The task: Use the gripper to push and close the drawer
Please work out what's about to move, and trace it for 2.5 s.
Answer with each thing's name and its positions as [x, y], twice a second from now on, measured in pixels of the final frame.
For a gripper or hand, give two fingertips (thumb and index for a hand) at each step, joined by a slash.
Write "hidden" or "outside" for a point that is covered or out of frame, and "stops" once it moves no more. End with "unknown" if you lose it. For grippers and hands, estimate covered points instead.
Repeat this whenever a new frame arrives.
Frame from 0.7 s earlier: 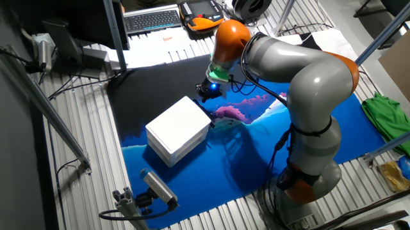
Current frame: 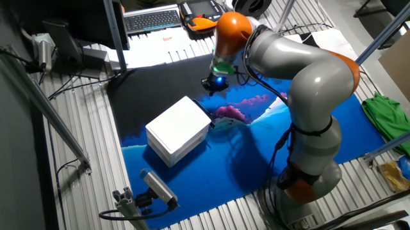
human hand: outside outside outside [135, 5]/[132, 7] [145, 7]/[142, 10] [158, 6]/[156, 12]
gripper: [210, 95]/[210, 95] [218, 90]/[218, 90] [222, 90]/[222, 90] stops

